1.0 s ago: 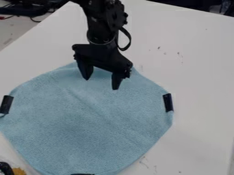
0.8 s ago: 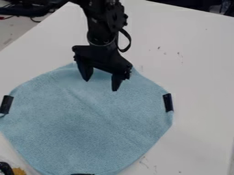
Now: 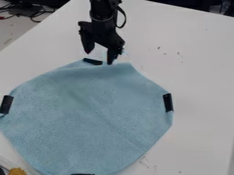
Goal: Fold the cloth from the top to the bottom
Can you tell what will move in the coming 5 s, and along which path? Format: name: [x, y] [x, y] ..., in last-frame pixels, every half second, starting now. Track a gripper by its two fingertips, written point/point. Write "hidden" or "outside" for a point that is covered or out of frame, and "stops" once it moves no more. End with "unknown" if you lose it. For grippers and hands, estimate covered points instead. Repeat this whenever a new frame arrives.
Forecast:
light blue cloth with black taped corners: [86, 117] [86, 117] [86, 117] [86, 117] [86, 117] [87, 114] [87, 110] [88, 105] [88, 112] [88, 120] [88, 123]
black robot gripper: [88, 54]/[109, 64] [78, 47]/[97, 57] [75, 54]/[93, 64] [76, 58]/[93, 66] [80, 60]/[93, 66] [82, 57]/[91, 60] [82, 49]/[90, 52] [82, 41]/[88, 44] [80, 69]/[86, 72] [77, 106]/[84, 109] [72, 116]/[88, 121]

